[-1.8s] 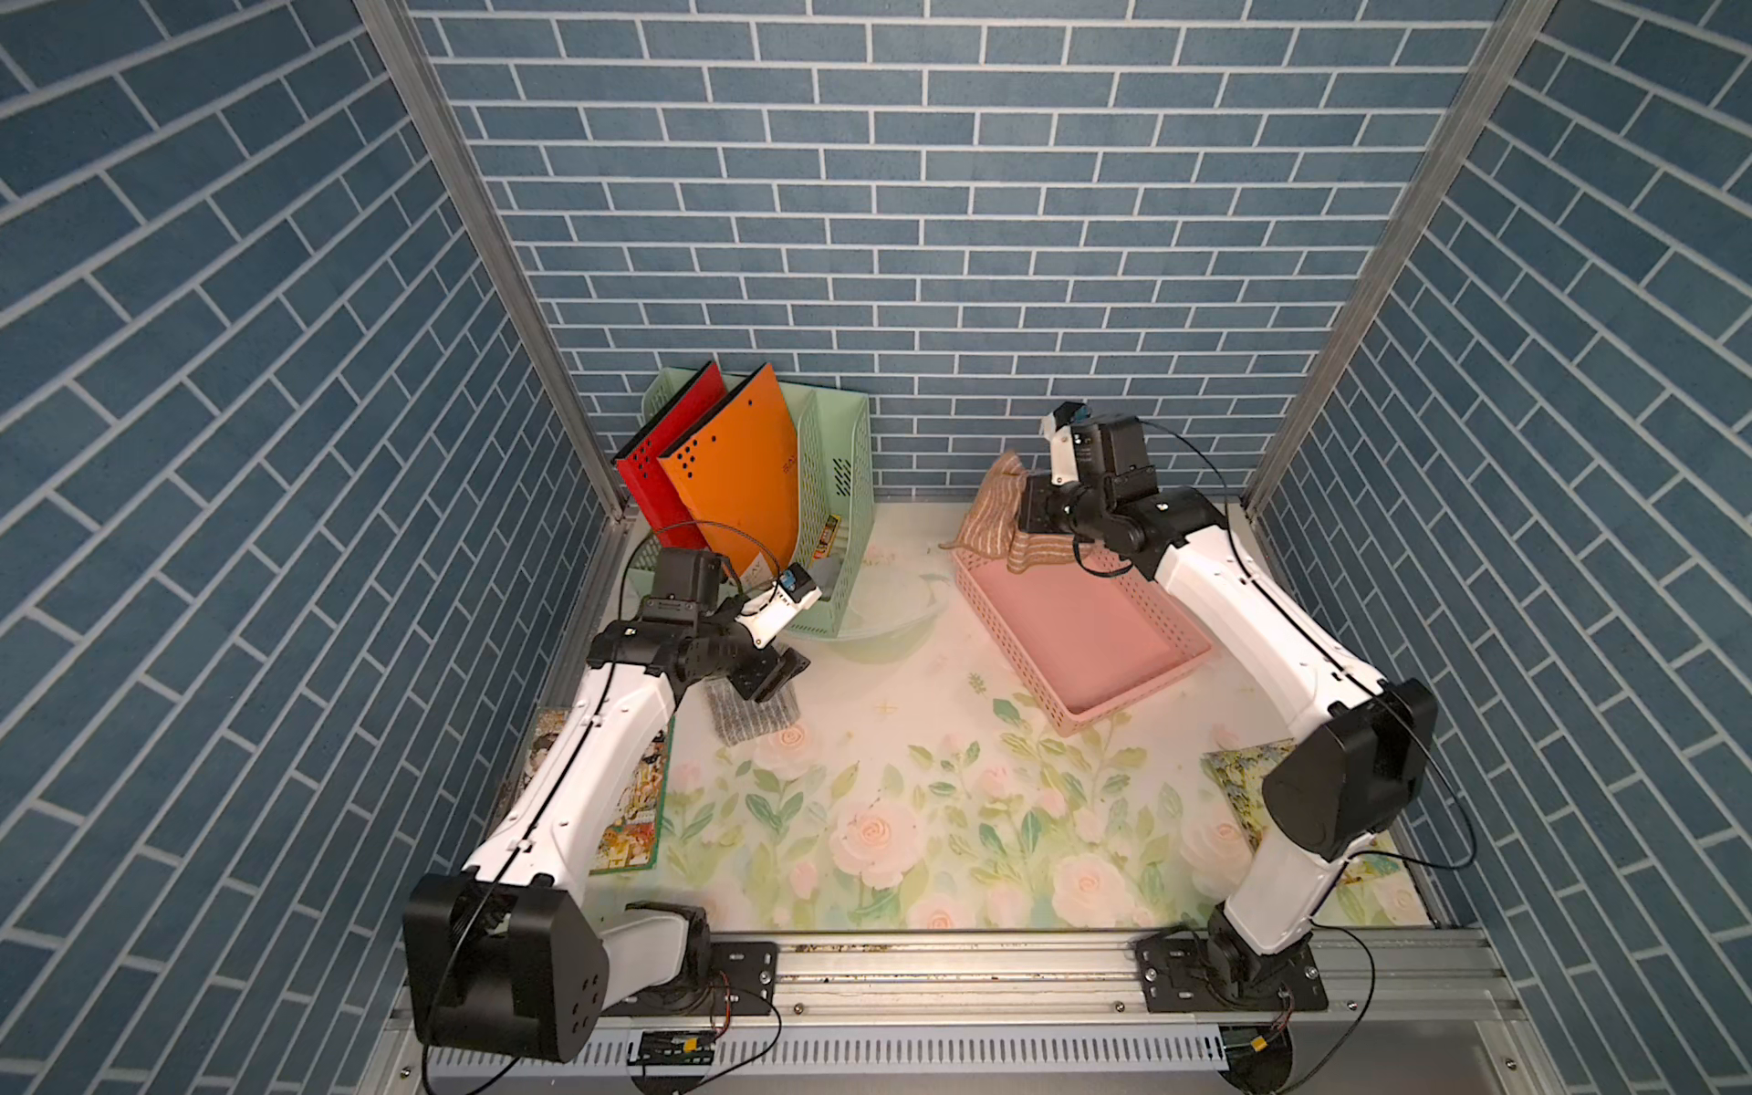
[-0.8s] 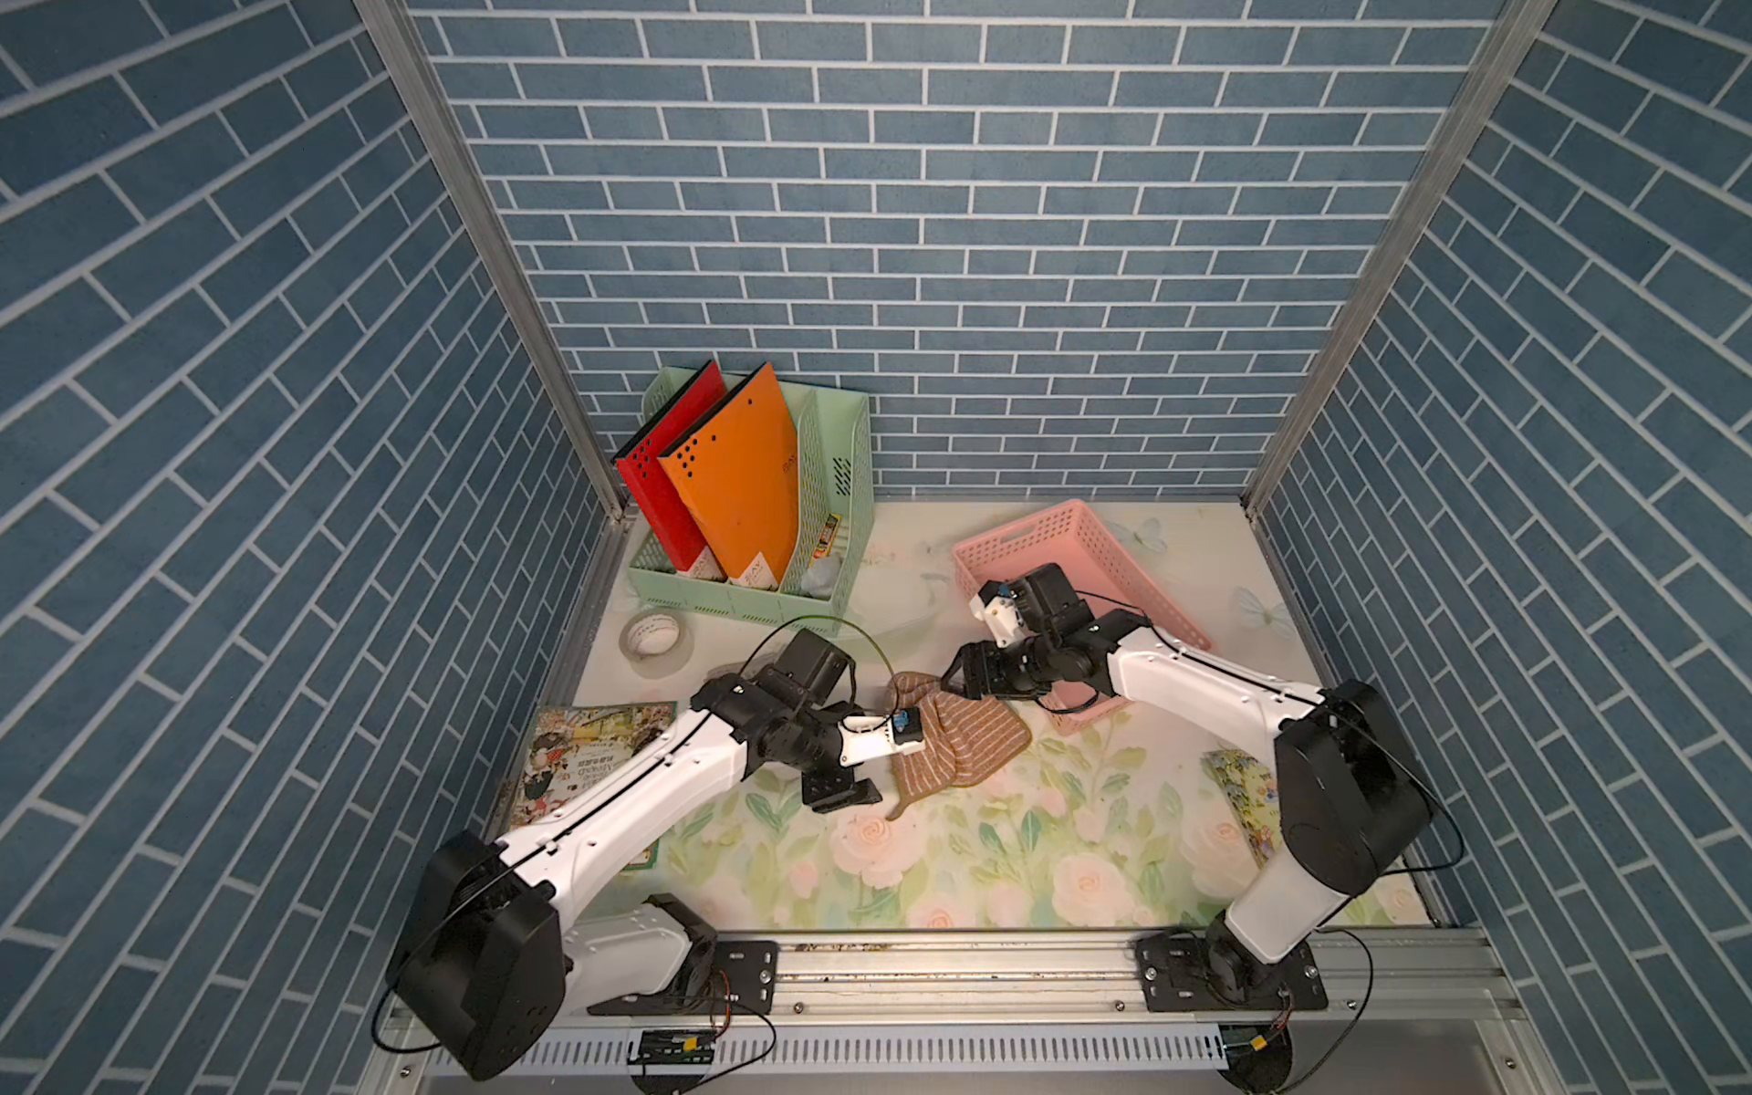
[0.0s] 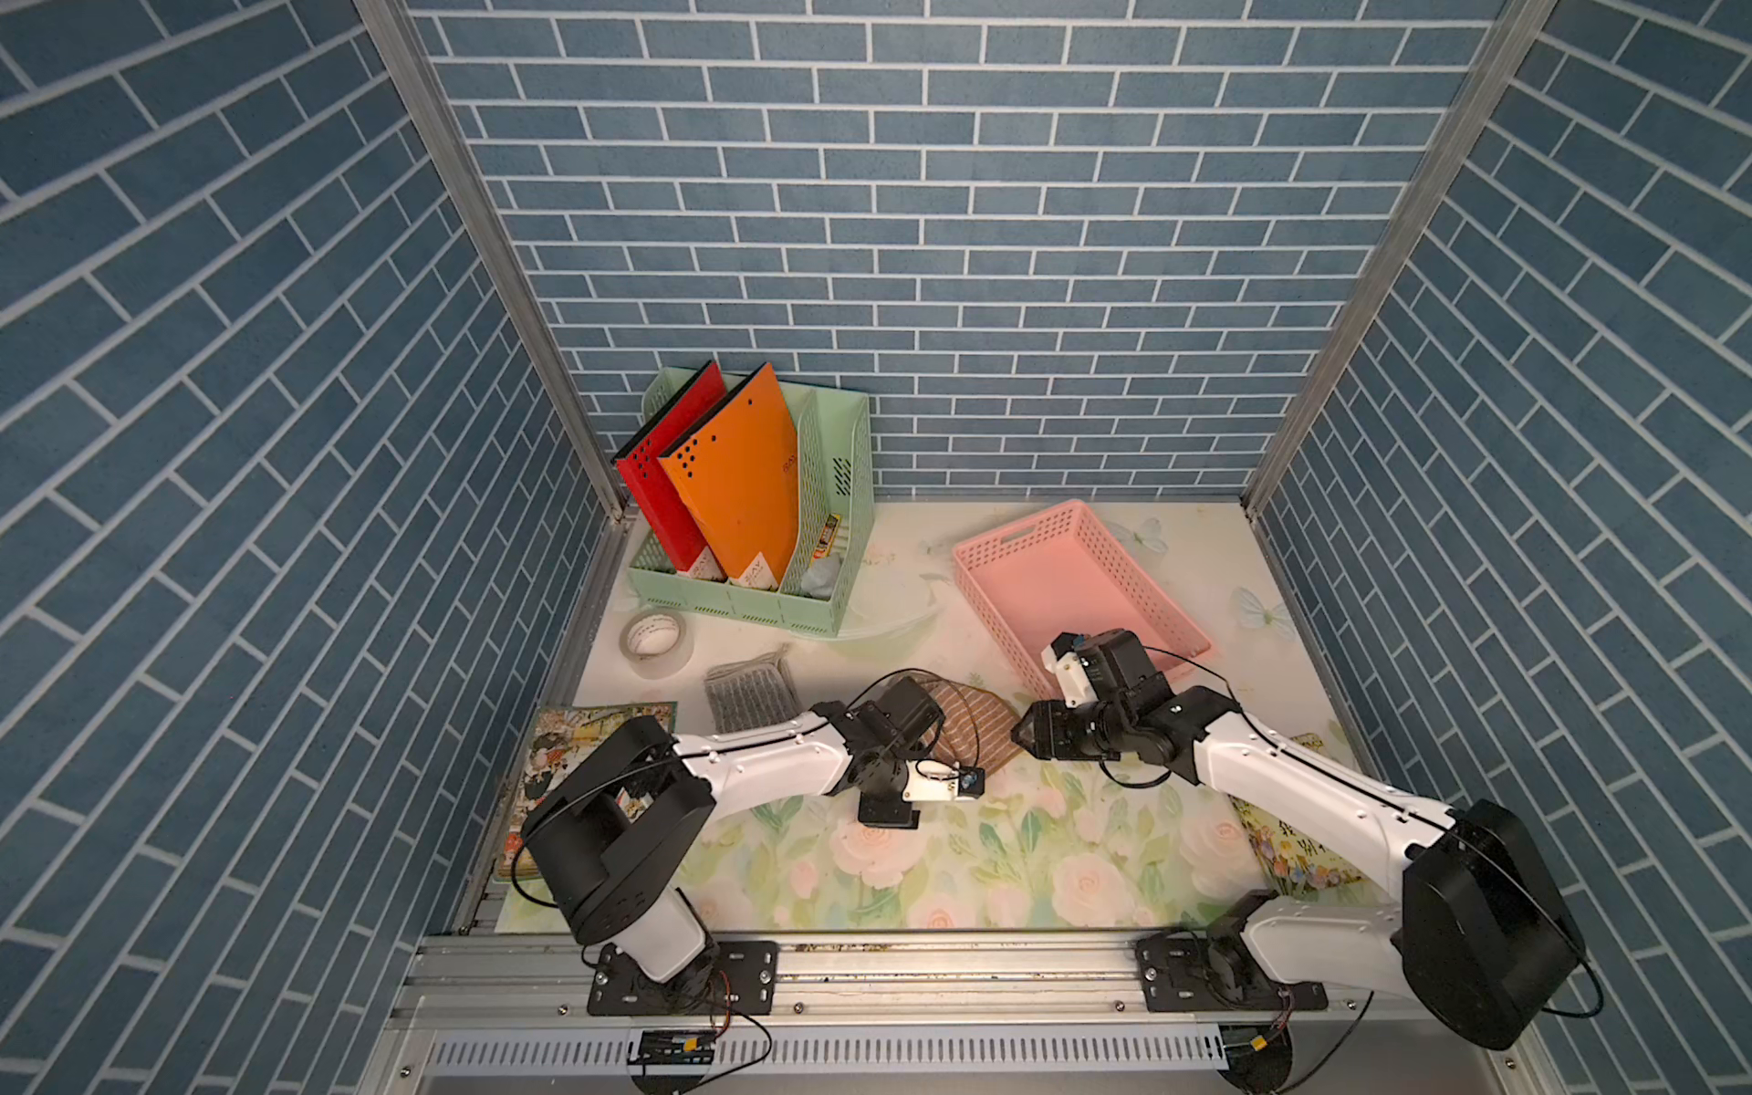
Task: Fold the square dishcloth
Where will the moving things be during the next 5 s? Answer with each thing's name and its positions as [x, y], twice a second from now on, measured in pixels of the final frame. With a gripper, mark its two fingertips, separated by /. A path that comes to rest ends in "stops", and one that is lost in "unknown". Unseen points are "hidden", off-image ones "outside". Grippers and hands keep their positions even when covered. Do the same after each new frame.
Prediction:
brown striped dishcloth: [955, 728] [957, 734] [948, 736] [905, 724] [898, 717] [922, 729] [937, 702] [927, 714] [916, 773] [909, 803] [909, 793]
robot's left gripper: [914, 777]/[910, 820] [901, 778]/[901, 781] [911, 661]/[912, 665] [889, 663]/[890, 667] [885, 665]/[886, 669] [867, 674]/[867, 678] [870, 594]/[871, 598] [818, 812]/[818, 816] [827, 834]/[827, 837] [839, 773]/[839, 777] [843, 765]/[843, 769]
robot's right gripper: [1012, 735]/[1042, 736] [1012, 731]/[1035, 732] [996, 744]/[1022, 731] [949, 819]/[978, 761] [880, 793]/[934, 741] [991, 725]/[992, 724] [989, 644]/[991, 643] [957, 823]/[958, 821] [960, 869]/[961, 868] [957, 822]/[964, 814] [977, 787]/[996, 772]

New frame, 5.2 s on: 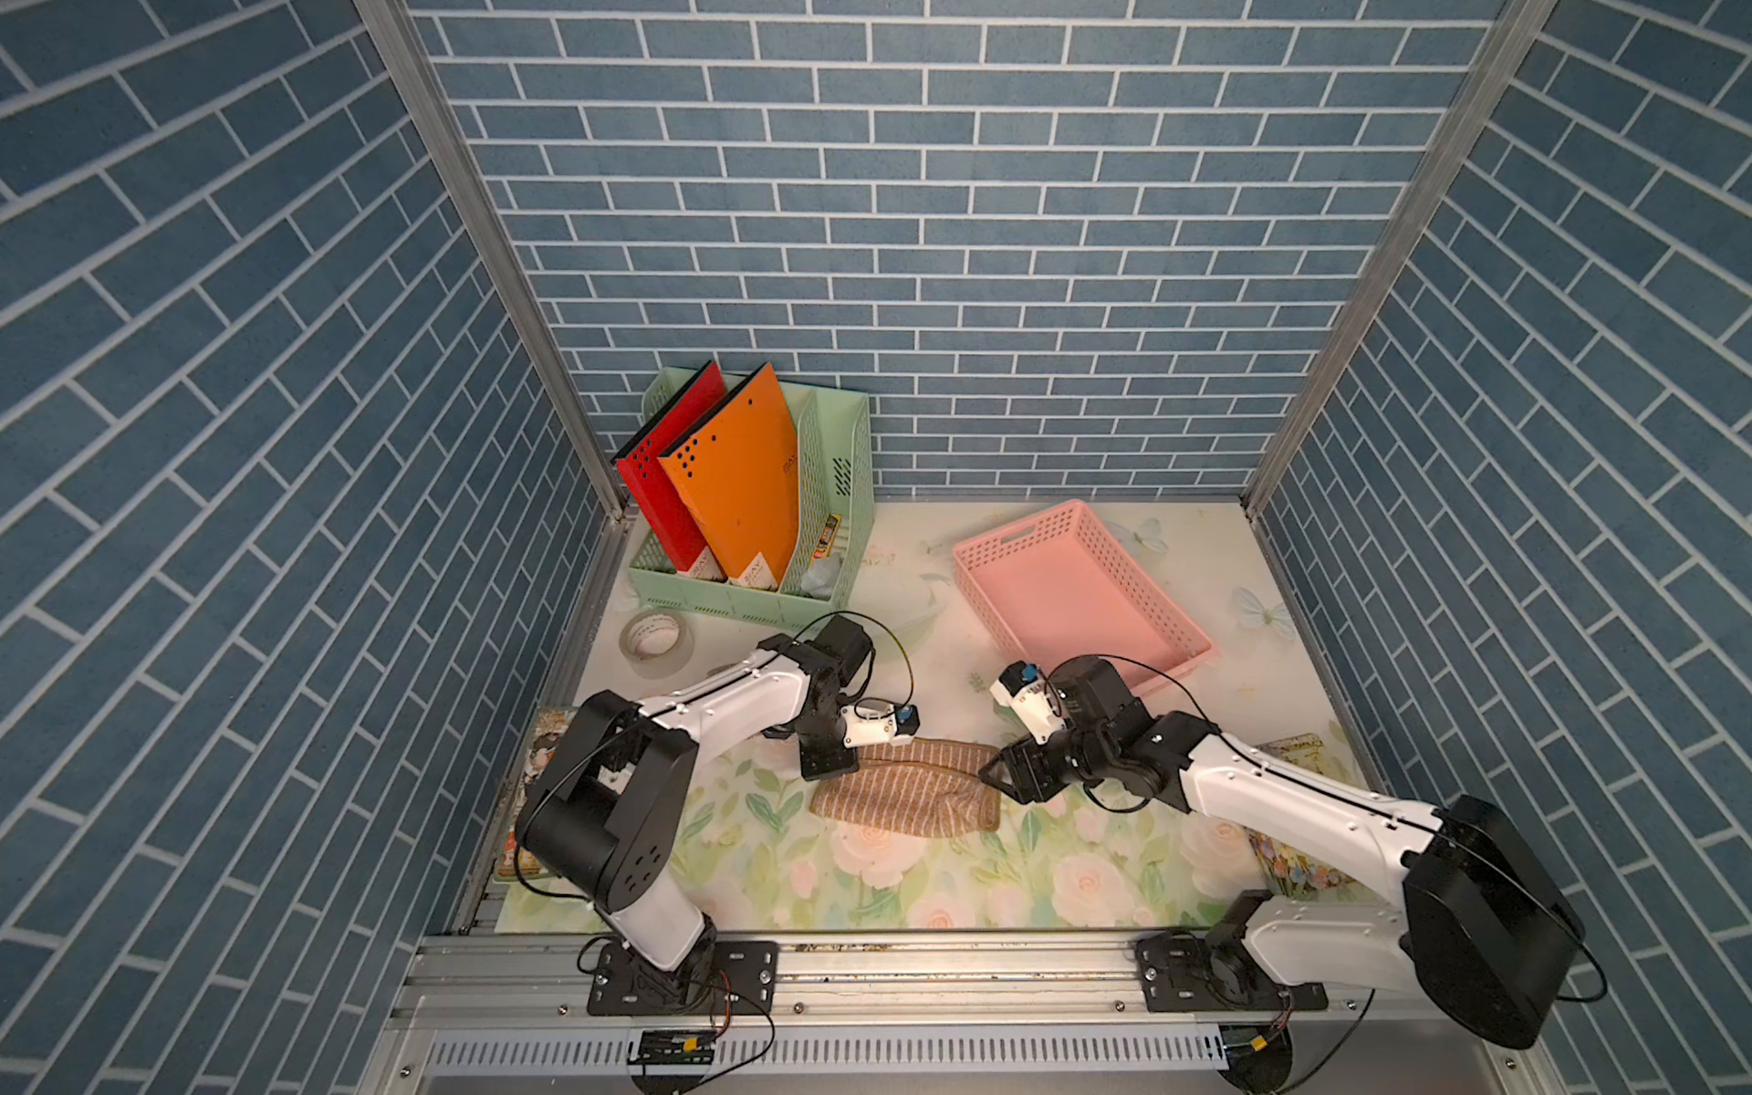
brown striped dishcloth: [909, 788] [909, 786] [912, 786] [920, 783] [921, 783] [923, 783] [923, 777] [933, 783] [936, 781] [927, 758] [920, 758]
robot's left gripper: [842, 764]/[843, 768] [843, 764]/[843, 767] [838, 754]/[839, 758] [835, 723]/[841, 752] [852, 684]/[860, 714] [856, 735]/[863, 756] [842, 693]/[853, 719] [858, 780]/[863, 798] [854, 747]/[859, 767] [877, 665]/[885, 694] [879, 729]/[887, 757]
robot's right gripper: [981, 777]/[1007, 761] [963, 817]/[981, 807] [1003, 804]/[1005, 804] [998, 797]/[1020, 792] [984, 752]/[995, 750] [971, 772]/[973, 772] [978, 773]/[980, 773] [960, 771]/[961, 771] [972, 799]/[973, 799] [942, 850]/[944, 848] [977, 765]/[985, 764]

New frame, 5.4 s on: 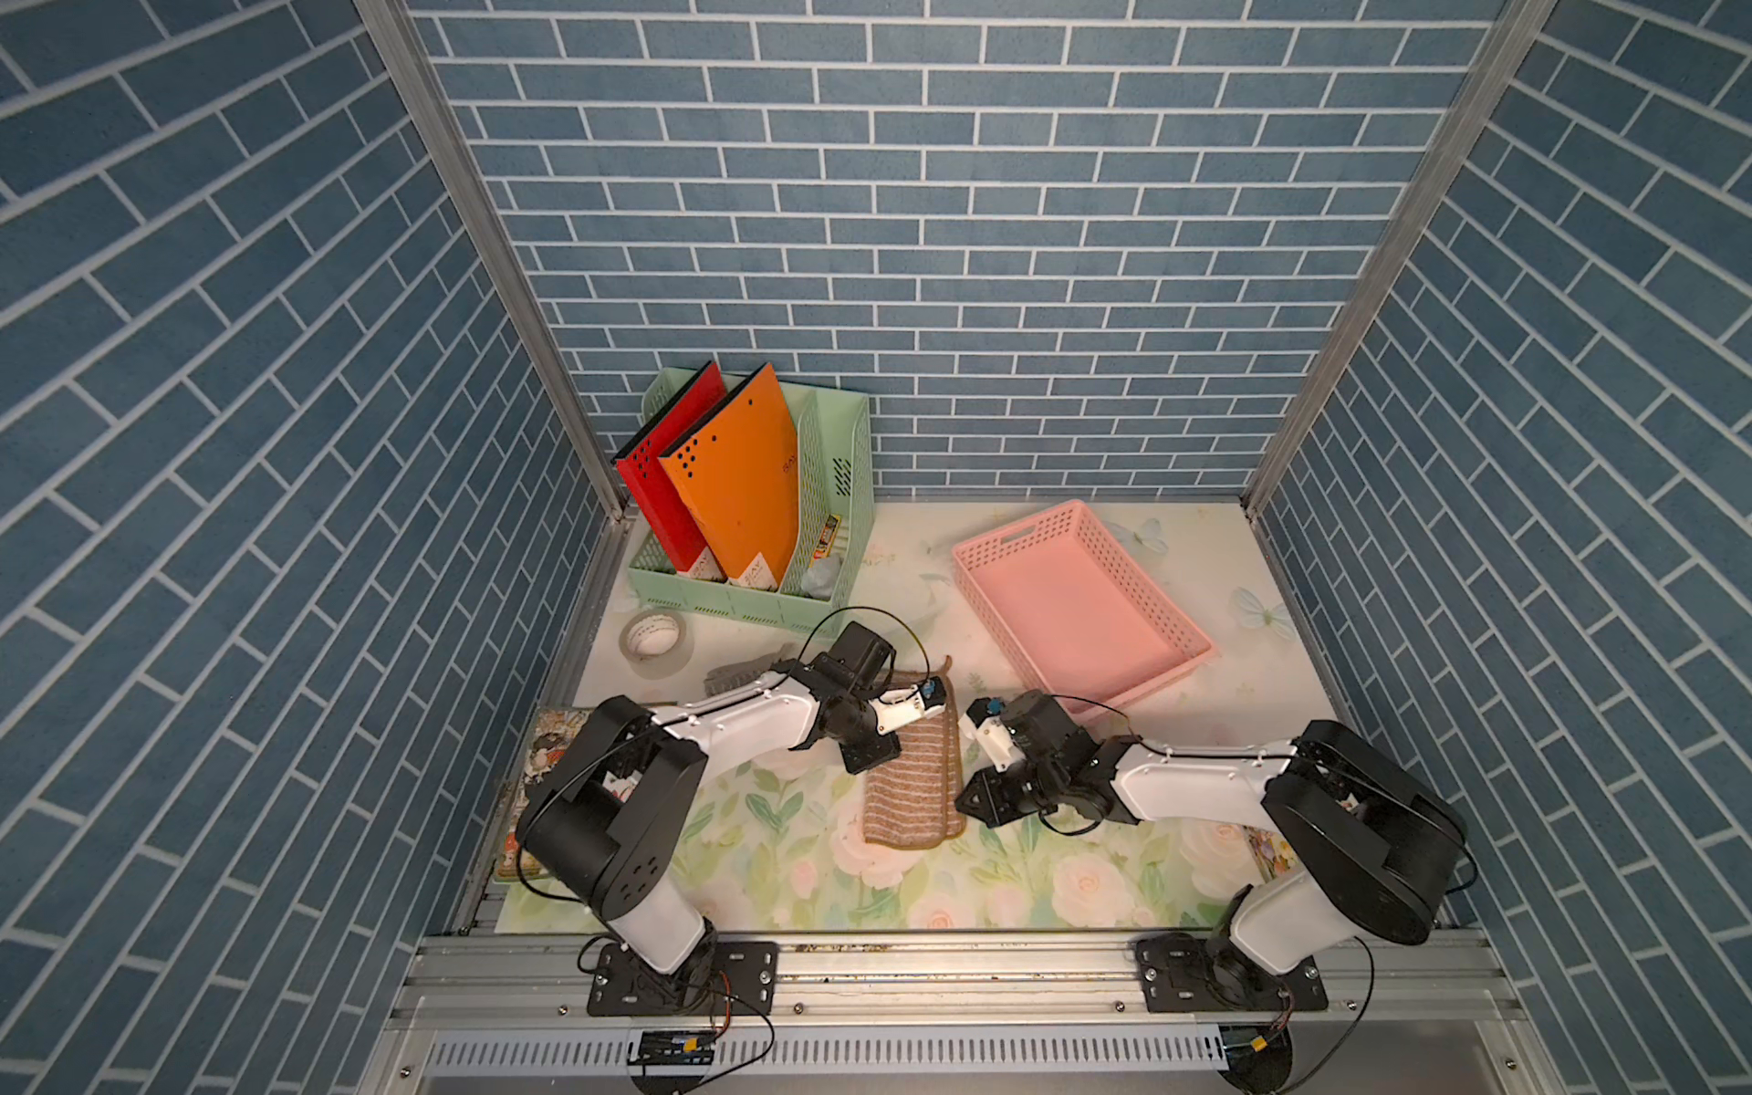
robot's left gripper: [886, 728]/[895, 754] [865, 698]/[876, 724] [867, 706]/[878, 729] [879, 721]/[889, 744] [875, 722]/[884, 743] [872, 723]/[880, 744] [864, 733]/[872, 755] [876, 683]/[885, 703] [881, 739]/[890, 780] [901, 743]/[914, 783] [906, 750]/[907, 752]
robot's right gripper: [956, 807]/[962, 805] [940, 814]/[956, 781] [972, 854]/[953, 812] [947, 838]/[934, 821] [926, 837]/[910, 815] [907, 821]/[907, 819] [948, 757]/[949, 756] [937, 754]/[938, 752] [937, 741]/[938, 740] [939, 735]/[941, 734] [933, 769]/[933, 768]

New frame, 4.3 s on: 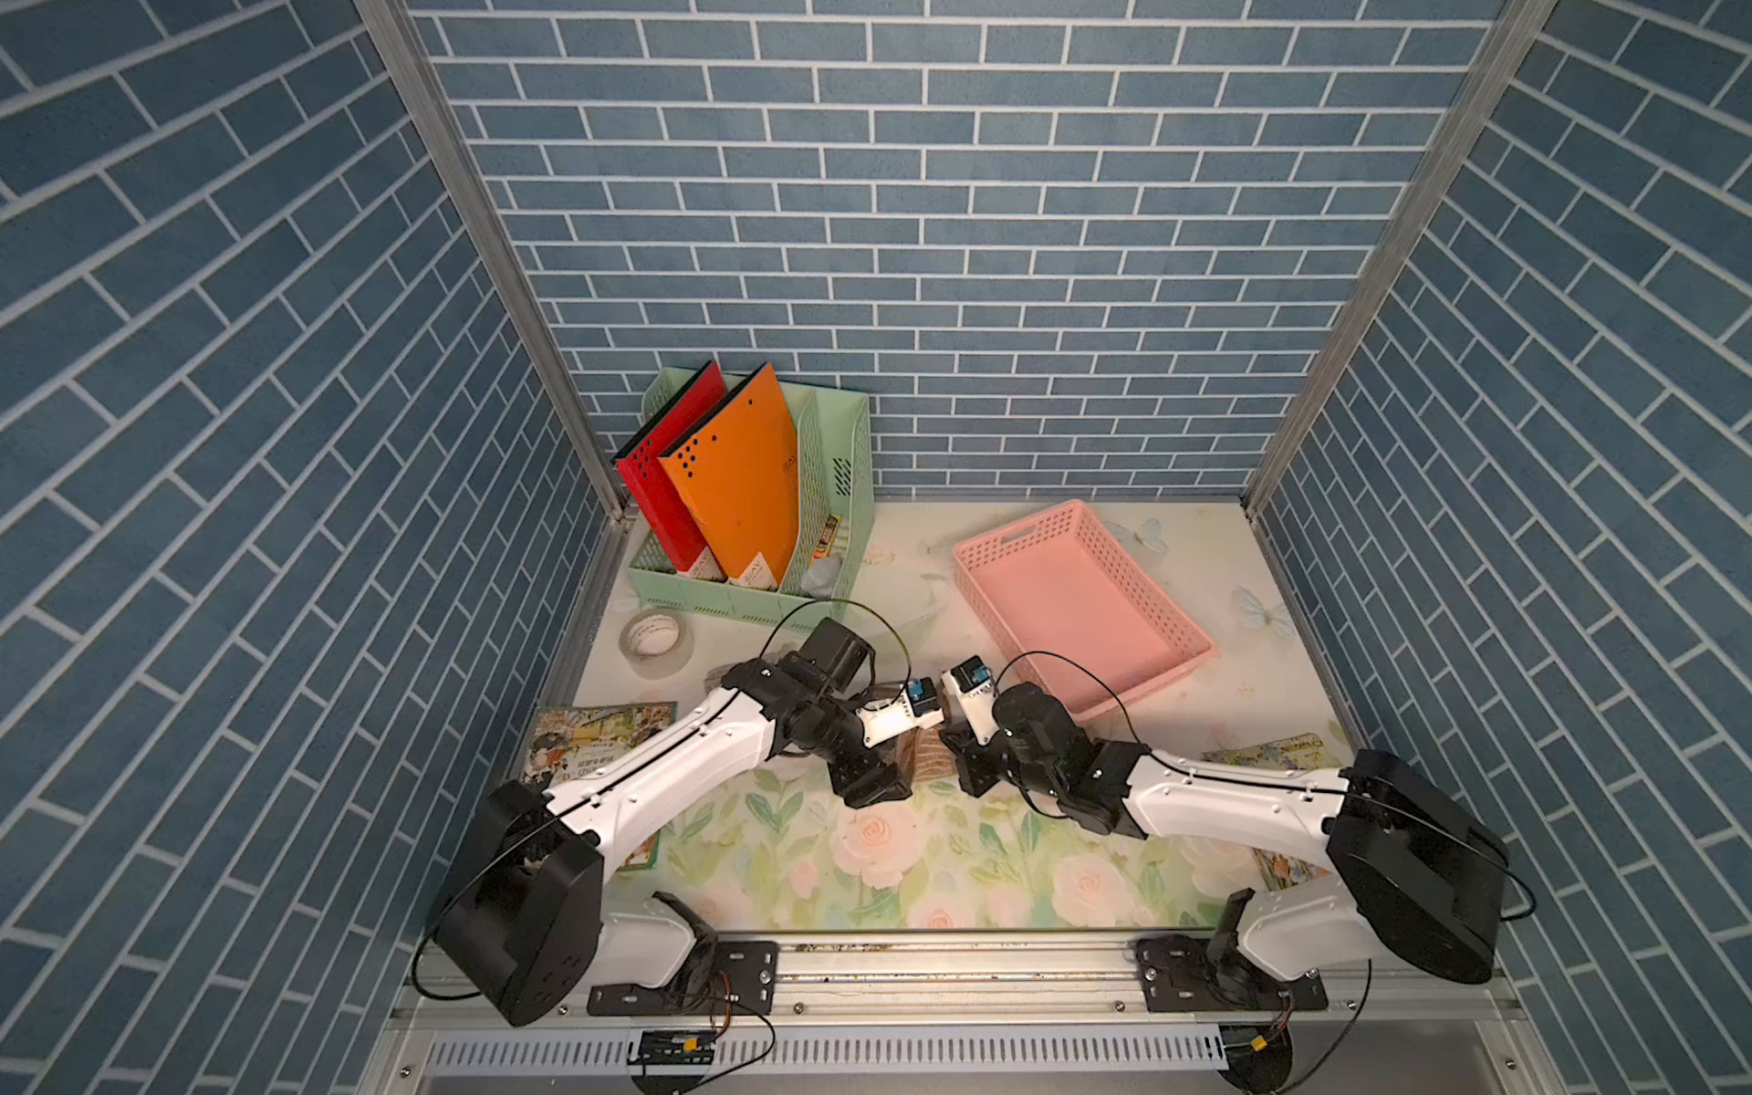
brown striped dishcloth: [923, 750] [913, 757] [903, 764] stops
robot's left gripper: [893, 748]/[907, 795] [907, 729]/[912, 748] [906, 749]/[907, 752] [909, 728]/[922, 761] [848, 701]/[867, 744] [857, 750]/[868, 806] [860, 744]/[868, 772] [858, 760]/[859, 764] [862, 759]/[863, 763] [869, 749]/[869, 753] [870, 747]/[871, 752]
robot's right gripper: [941, 735]/[943, 734] [937, 761]/[937, 759] [923, 786]/[924, 784] [904, 776]/[904, 774] [901, 756]/[902, 754] [917, 757]/[918, 756] [917, 748]/[918, 747] [902, 767]/[943, 722] [886, 765]/[900, 746] stops

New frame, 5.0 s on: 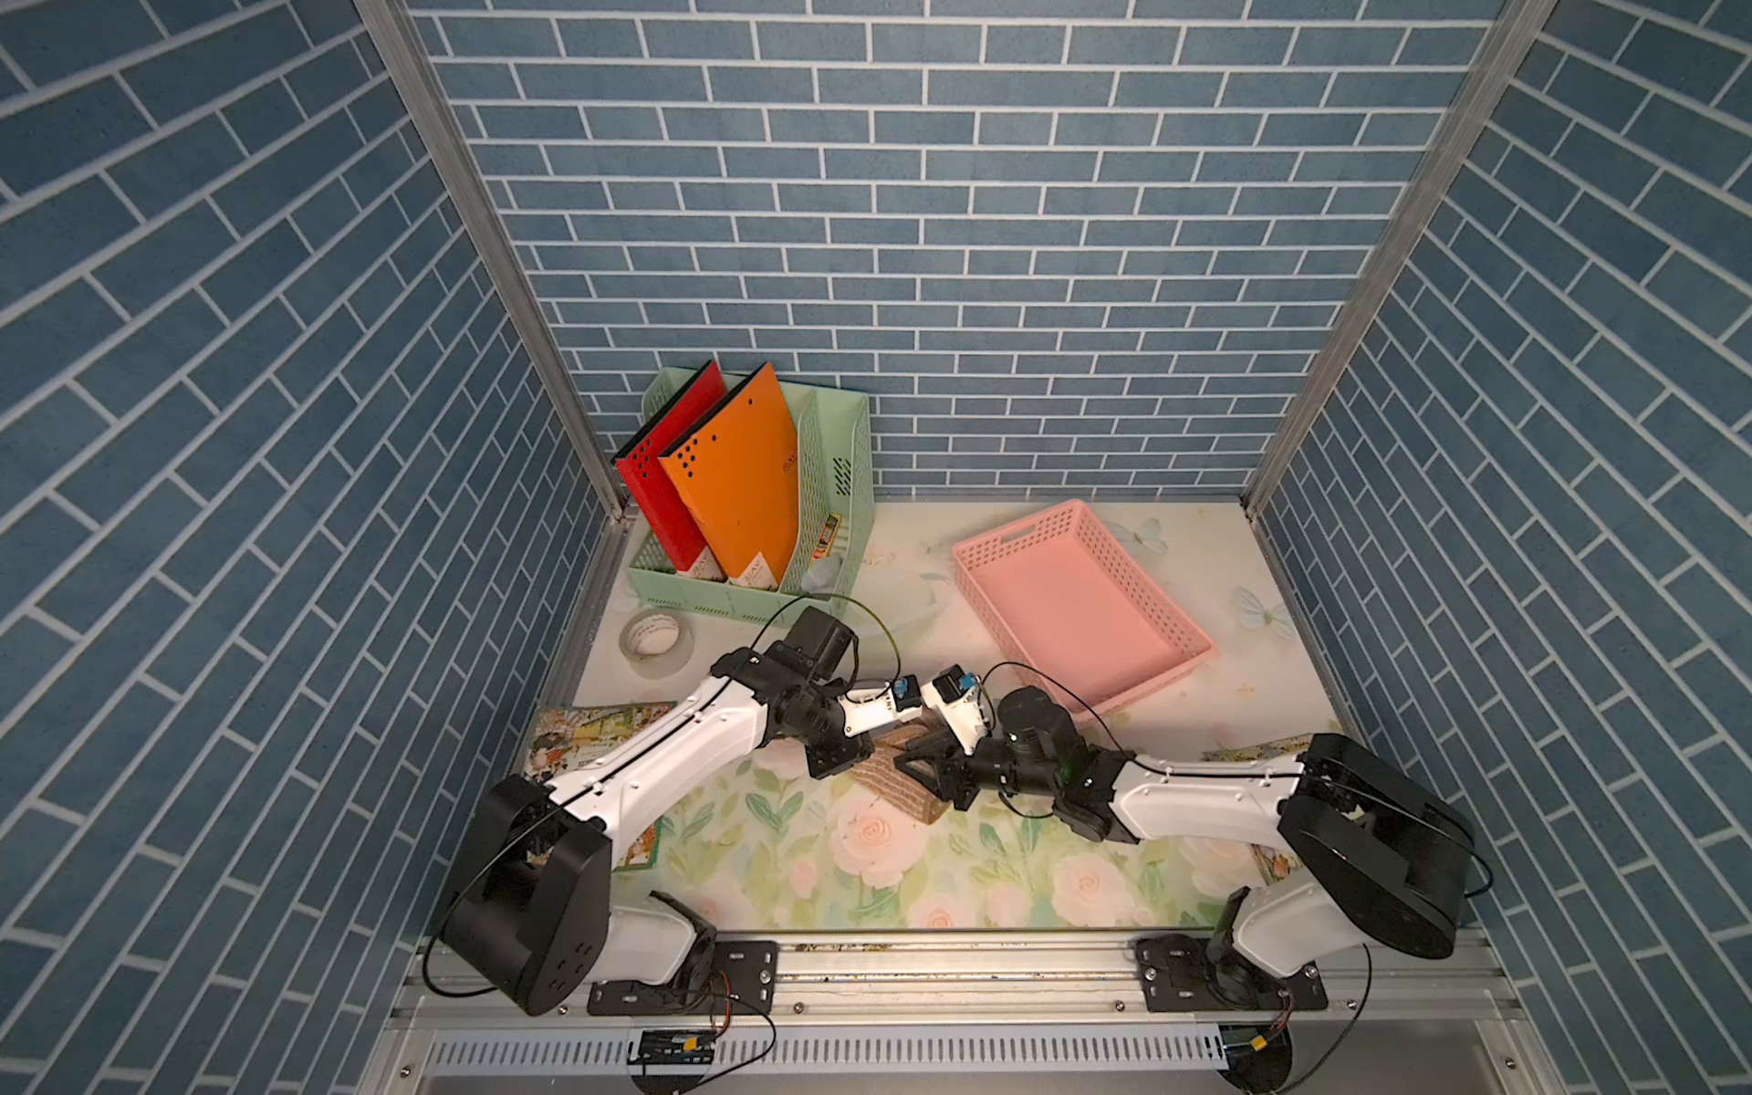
brown striped dishcloth: [903, 772] [911, 772] [919, 772] [925, 773] stops
robot's left gripper: [870, 747]/[871, 752] [874, 707]/[884, 743] [888, 680]/[898, 715] [916, 699]/[924, 721] [917, 716]/[922, 735] [915, 681]/[923, 707] [905, 737]/[913, 765] [885, 774]/[890, 801] [946, 707]/[949, 738] [918, 782]/[921, 807] [912, 783]/[916, 809]
robot's right gripper: [894, 765]/[905, 752] [915, 767]/[916, 767] [947, 773]/[948, 773] [946, 760]/[947, 759] [953, 735]/[953, 735] [958, 740]/[959, 740] [956, 742]/[957, 742] [955, 743]/[956, 743] [953, 742]/[954, 742] [953, 742]/[954, 742] [967, 679]/[982, 678]

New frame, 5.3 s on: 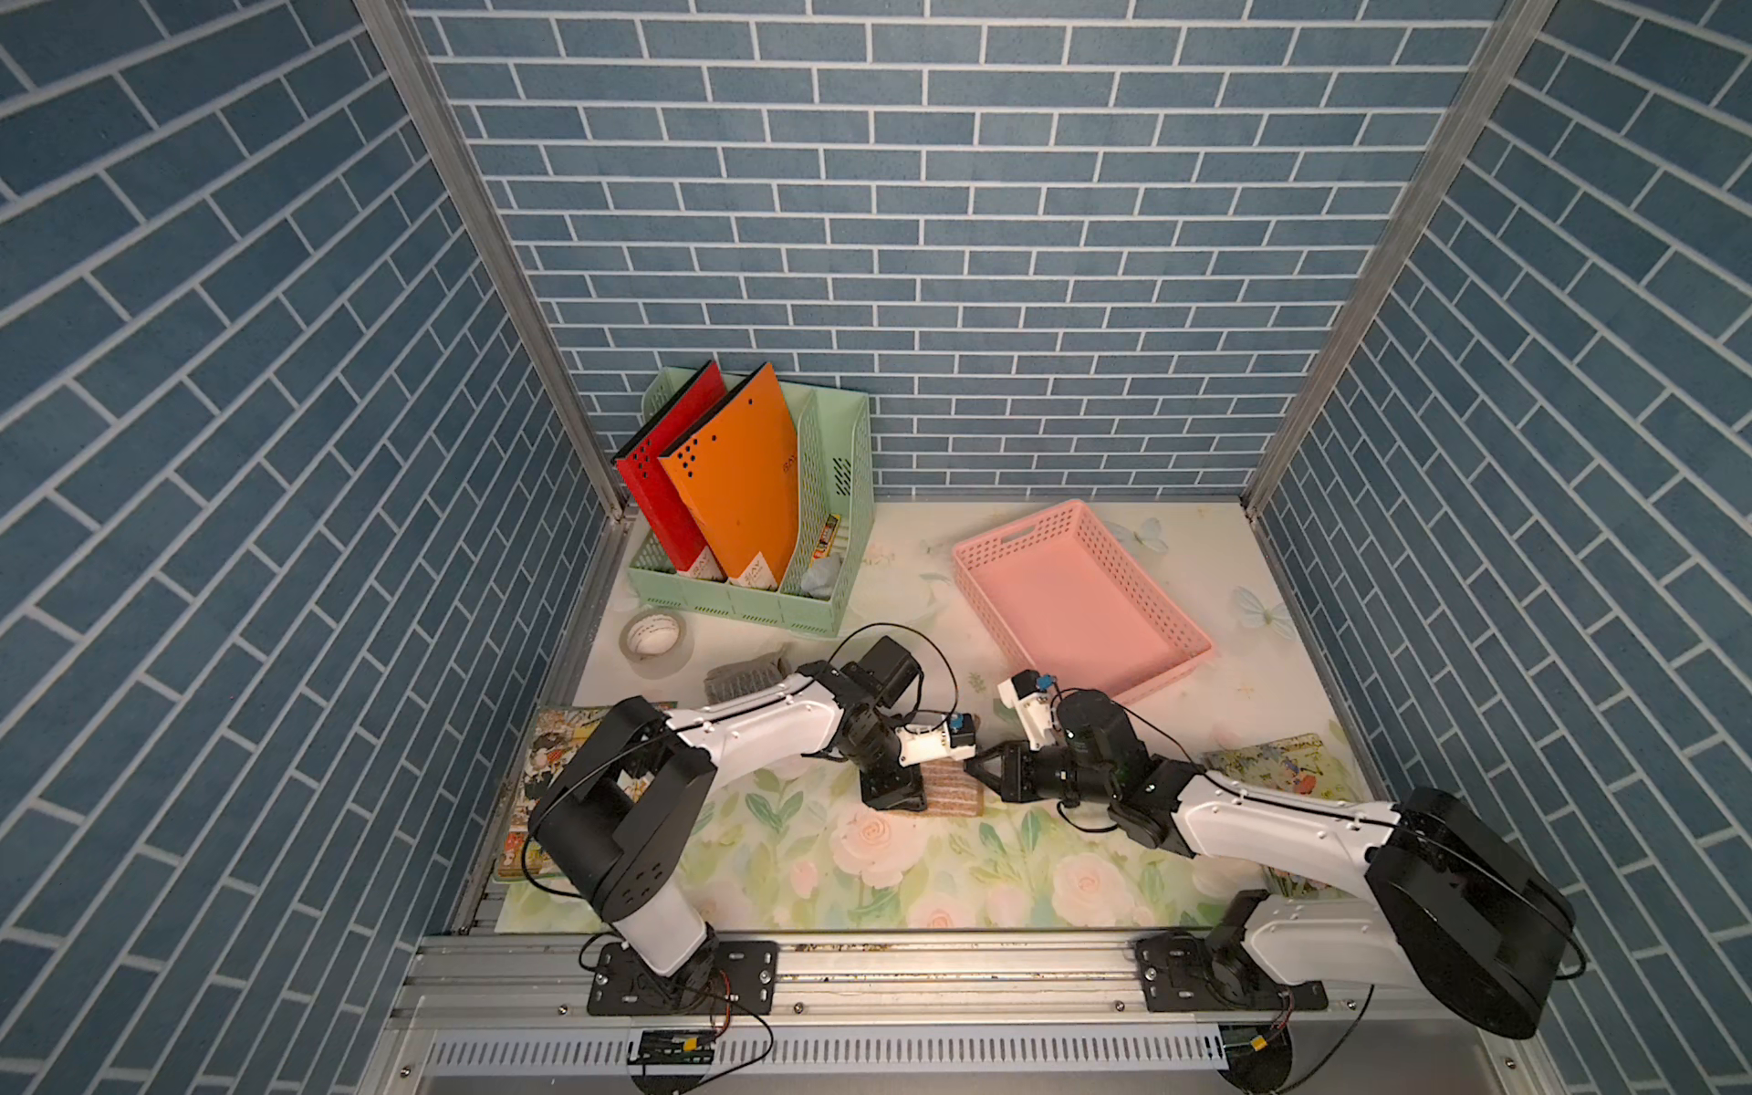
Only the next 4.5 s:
robot's left gripper: [917, 779]/[922, 808] [912, 737]/[920, 766] [892, 735]/[901, 764] [872, 683]/[892, 724] [723, 597]/[782, 615] [698, 654]/[761, 657] [682, 639]/[751, 638] stops
robot's right gripper: [965, 764]/[969, 764] [943, 806]/[944, 806] [922, 751]/[924, 751] [929, 741]/[944, 743] [1120, 566]/[1182, 578] [1212, 675]/[1282, 702] [1156, 635]/[1226, 638] stops

